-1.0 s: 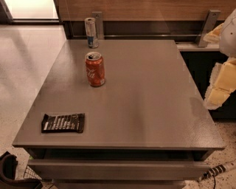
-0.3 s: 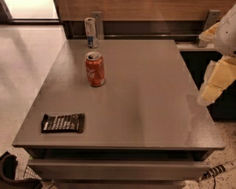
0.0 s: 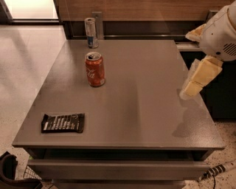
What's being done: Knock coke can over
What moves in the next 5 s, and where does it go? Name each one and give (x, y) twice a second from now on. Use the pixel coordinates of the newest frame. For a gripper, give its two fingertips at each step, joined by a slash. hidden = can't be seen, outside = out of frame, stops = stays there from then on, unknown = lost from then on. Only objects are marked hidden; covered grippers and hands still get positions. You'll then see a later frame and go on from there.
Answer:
robot gripper: (183, 97)/(186, 36) (145, 86)/(155, 34) (120, 77)/(135, 31) (115, 78)/(131, 34) (111, 78)/(126, 37) (106, 84)/(121, 47) (101, 86)/(115, 52) (97, 89)/(110, 56) (91, 85)/(103, 56) (89, 81)/(98, 59) (88, 76)/(93, 62)

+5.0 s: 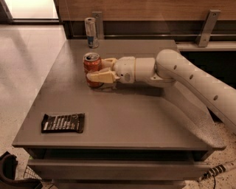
red coke can: (93, 70) (92, 71) (91, 69) (91, 67) (91, 65) (92, 66) (93, 67) (94, 69) (94, 72) (93, 78) (93, 80)
robot gripper: (88, 76)/(93, 62) (86, 76)/(91, 63) (86, 75)/(91, 62) (86, 73)/(91, 60) (87, 72)/(91, 59) (88, 73)/(92, 61) (89, 75)/(93, 62) (90, 77)/(94, 64) (91, 80)/(94, 68) (91, 86)/(93, 73) (91, 89)/(94, 75)

